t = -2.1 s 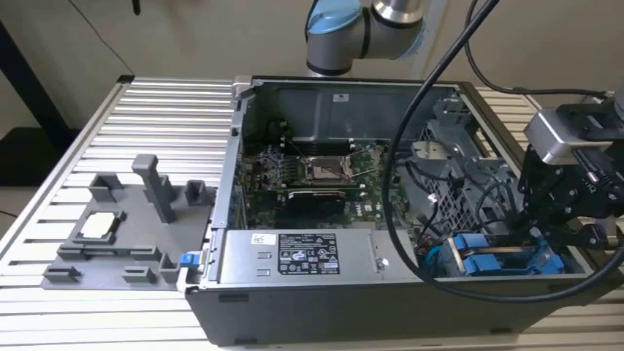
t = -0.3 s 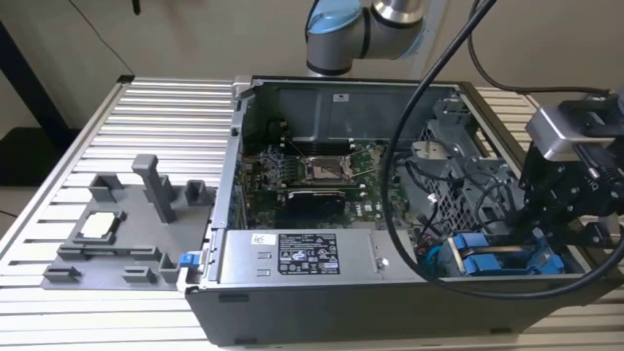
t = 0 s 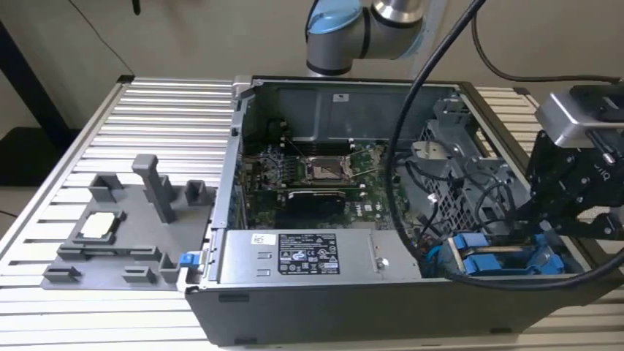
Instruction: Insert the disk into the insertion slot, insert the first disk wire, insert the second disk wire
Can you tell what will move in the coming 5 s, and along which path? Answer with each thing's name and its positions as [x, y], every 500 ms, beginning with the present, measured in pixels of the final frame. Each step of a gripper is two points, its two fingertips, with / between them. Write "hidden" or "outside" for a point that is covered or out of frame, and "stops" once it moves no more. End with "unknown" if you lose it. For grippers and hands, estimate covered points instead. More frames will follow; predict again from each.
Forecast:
gripper: [524, 215]/[531, 228] [535, 204]/[542, 217] [544, 196]/[552, 209] [544, 196]/[552, 209] [544, 196]/[552, 209] [541, 192]/[548, 204] [533, 182]/[540, 194] [527, 176]/[534, 188] [512, 176]/[518, 187] [491, 174]/[497, 185] [474, 168]/[480, 179]

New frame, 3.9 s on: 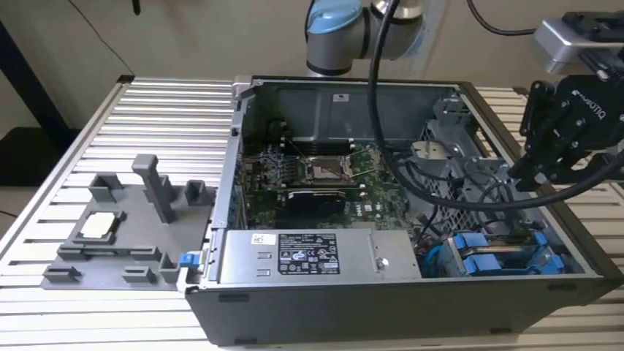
gripper: [516, 176]/[522, 187] [496, 174]/[502, 186] [477, 169]/[483, 180] [467, 168]/[472, 179] [464, 170]/[469, 181] [458, 173]/[464, 183] [455, 175]/[462, 186] stops

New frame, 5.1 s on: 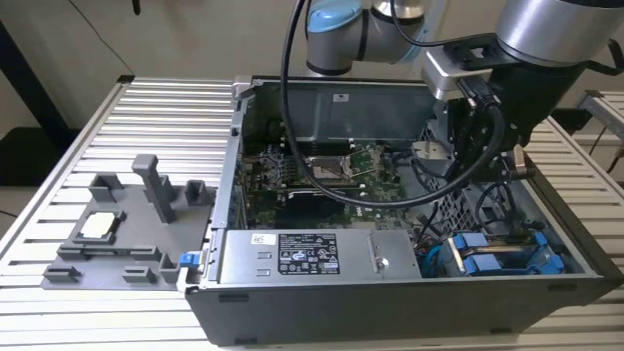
black disk cable with connector: [432, 178] [434, 180] [436, 182] [438, 183] [440, 185] [447, 191] [454, 198] [458, 201] [461, 204] [464, 207] [467, 210]
gripper: [455, 180]/[457, 184] [455, 180]/[457, 184] [454, 180]/[457, 184] [457, 182]/[460, 186] [465, 187]/[467, 191] [472, 193]/[474, 198] [479, 200]/[482, 204] [486, 207]/[489, 212] [493, 215]/[495, 219] [498, 220]/[501, 224] [500, 221]/[503, 226]

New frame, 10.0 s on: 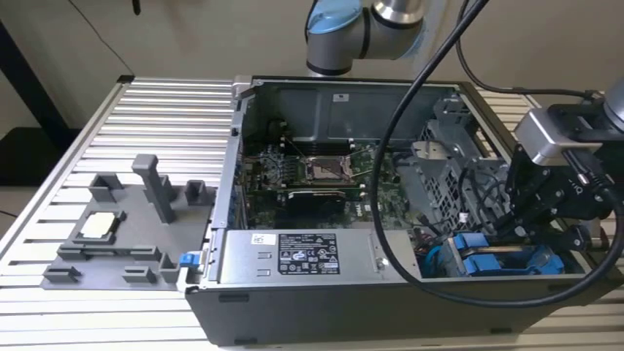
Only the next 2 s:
gripper: [503, 229]/[505, 234] [502, 229]/[505, 234] [504, 224]/[509, 234] [512, 213]/[518, 224] [521, 204]/[527, 214]

